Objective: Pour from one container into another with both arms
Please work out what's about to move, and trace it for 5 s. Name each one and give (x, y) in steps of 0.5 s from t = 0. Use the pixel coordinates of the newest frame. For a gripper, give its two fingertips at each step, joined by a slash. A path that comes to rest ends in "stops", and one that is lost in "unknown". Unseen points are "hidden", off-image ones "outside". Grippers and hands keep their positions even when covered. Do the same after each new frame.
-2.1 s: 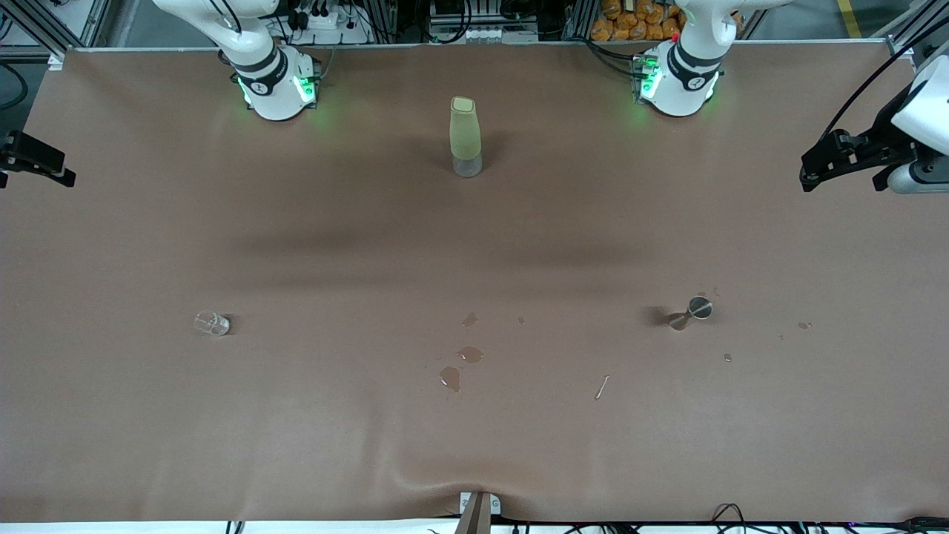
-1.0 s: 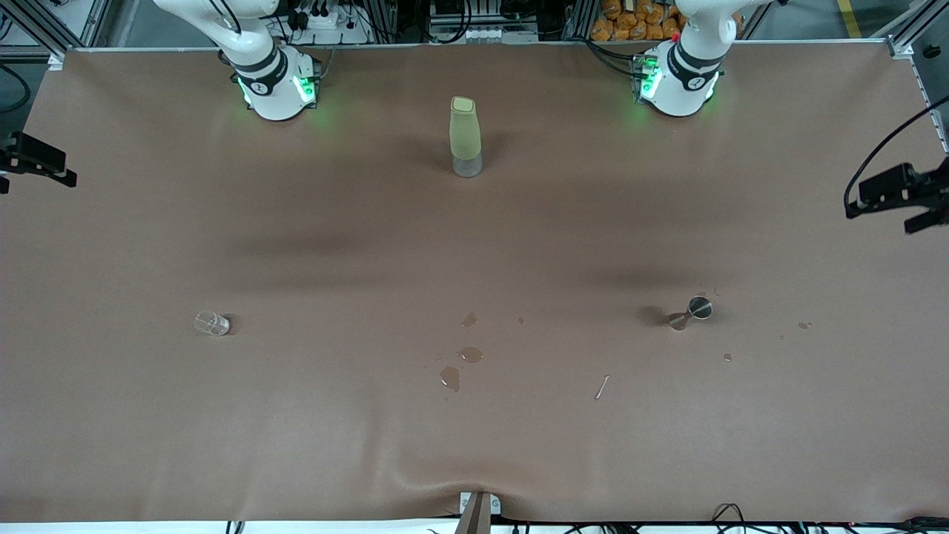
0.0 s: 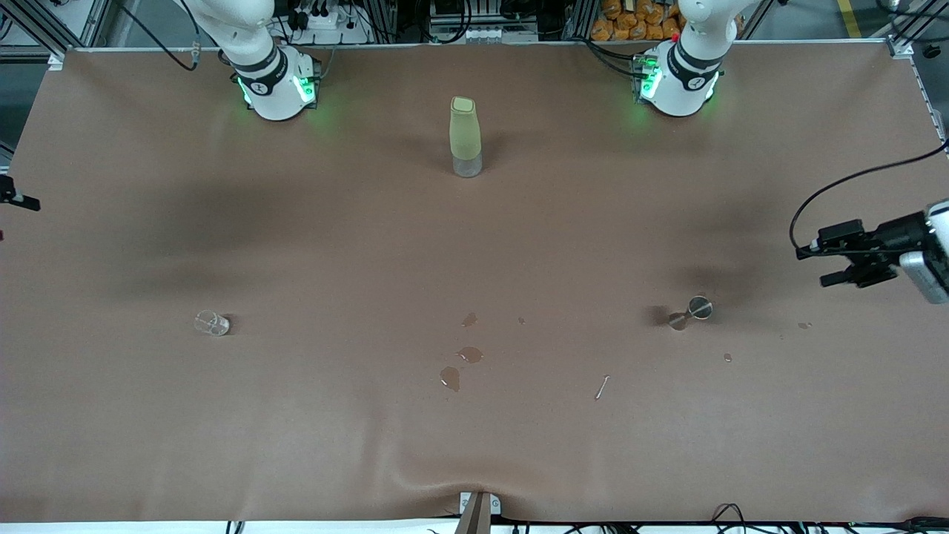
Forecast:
metal jigger: (691, 313) (691, 313) (691, 313) (691, 313) (691, 313) (691, 313) (691, 313) (689, 313) (671, 317) (561, 330) (471, 325)
robot's left gripper: (799, 257)/(822, 282) (759, 272)/(772, 309) (723, 285)/(733, 320) (698, 290)/(706, 322) (678, 298)/(685, 327) (670, 301)/(676, 325) (679, 308)/(685, 330) (679, 314)/(682, 325) (663, 316)/(664, 325) (542, 329)/(544, 338) (461, 326)/(463, 336)
robot's right gripper: (3, 235)/(38, 207) (58, 262)/(83, 226) (112, 285)/(128, 246) (150, 305)/(164, 266) (162, 320)/(179, 282) (176, 327)/(195, 291) (186, 332)/(205, 297) (194, 342)/(214, 307) (198, 347)/(218, 312) (208, 349)/(228, 314) (220, 349)/(236, 319)

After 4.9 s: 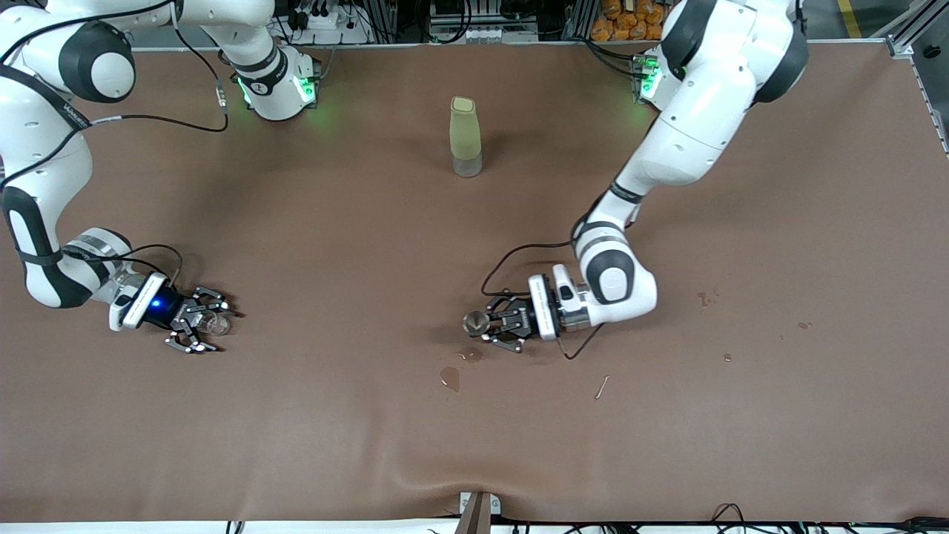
small clear glass: (215, 323) (216, 325) (220, 332) (251, 349) (301, 354) (351, 358) (375, 339) (379, 312) (380, 289) (391, 272) (391, 264)
metal jigger: (476, 326) (449, 320) (439, 319) (423, 310) stops
robot's left gripper: (469, 326)/(471, 335) (443, 321)/(445, 330) (432, 319)/(435, 328) (419, 311)/(421, 319) (418, 315)/(420, 323) (418, 317)/(420, 326) (419, 316)/(422, 325) (419, 313)/(421, 321) (415, 309)/(417, 318) stops
robot's right gripper: (217, 350)/(235, 317) (232, 340)/(237, 330) (232, 346)/(235, 341) (273, 368)/(275, 362) (315, 389)/(317, 382) (384, 372)/(385, 365) (412, 350)/(413, 343) (414, 319)/(416, 312) (414, 293)/(416, 287) (429, 271)/(430, 265) (428, 261)/(429, 255)

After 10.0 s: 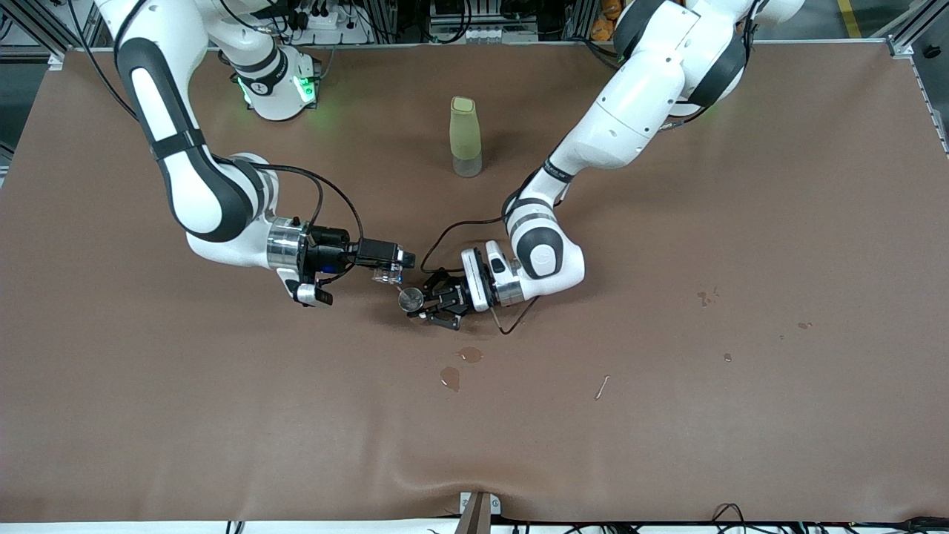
small clear glass: (387, 267) (387, 266) (390, 264) (379, 273) (335, 304) (290, 342) (243, 353) (195, 342) (167, 330) (177, 334) (197, 341)
metal jigger: (412, 303) (412, 303) (412, 303) (415, 306) (437, 326) (507, 361) (587, 355) (666, 330) (713, 308) (719, 301) (718, 298)
robot's left gripper: (404, 306)/(406, 315) (404, 306)/(406, 315) (404, 307)/(406, 315) (403, 306)/(405, 315) (426, 330)/(428, 339) (491, 368)/(495, 377) (573, 355)/(575, 365) (658, 328)/(659, 337) (706, 301)/(707, 310) (710, 295)/(711, 304) (708, 294)/(709, 303)
robot's right gripper: (426, 262)/(425, 261) (425, 264)/(425, 263) (427, 261)/(426, 260) (423, 264)/(423, 262) (373, 304)/(374, 300) (326, 347)/(327, 342) (273, 369)/(276, 363) (211, 358)/(214, 353) (181, 343)/(185, 338) (199, 349)/(202, 344) (214, 360)/(220, 350)

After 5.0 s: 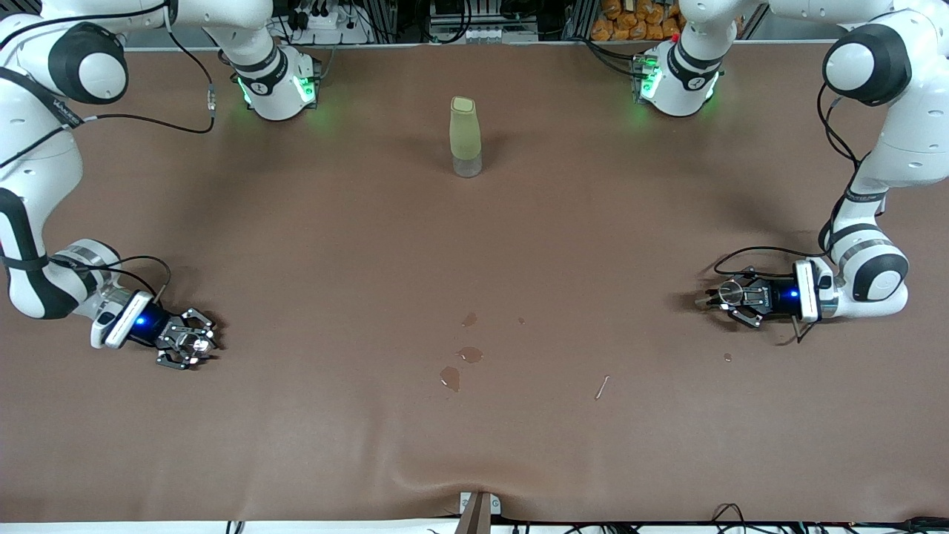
robot's left gripper: (708, 294)/(709, 303) (707, 294)/(708, 303) (707, 294)/(708, 303) (708, 296)/(709, 304) (706, 296)/(707, 305) (703, 293)/(705, 308) (714, 282)/(717, 321) (751, 282)/(752, 322) (788, 277)/(790, 315) (813, 258)/(833, 291) (779, 251)/(816, 265)
robot's right gripper: (214, 360)/(220, 350) (200, 367)/(219, 331) (178, 372)/(199, 332) (168, 381)/(190, 337) (160, 382)/(183, 332) (153, 359)/(176, 308) (134, 325)/(164, 275) (142, 283)/(177, 239) (94, 263)/(136, 230) (61, 233)/(112, 215) (83, 201)/(140, 199)

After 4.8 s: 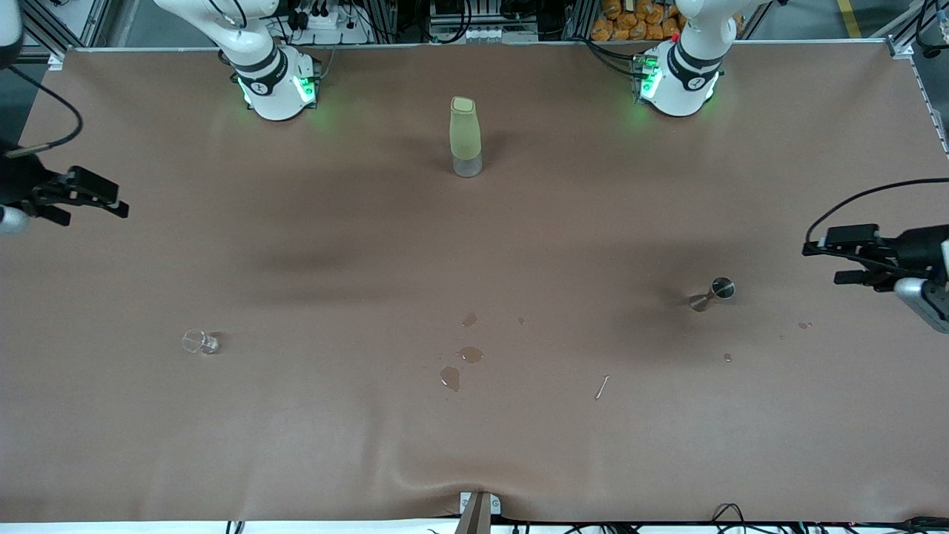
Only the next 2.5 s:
robot's left gripper: (804, 251)/(834, 277) (753, 253)/(795, 255) (772, 251)/(821, 246) (795, 210)/(855, 203) (809, 199)/(870, 191) (812, 188)/(873, 180)
robot's right gripper: (72, 220)/(126, 212) (73, 194)/(131, 193) (57, 194)/(115, 193) (34, 190)/(93, 189) (38, 191)/(97, 190) (51, 191)/(110, 188)

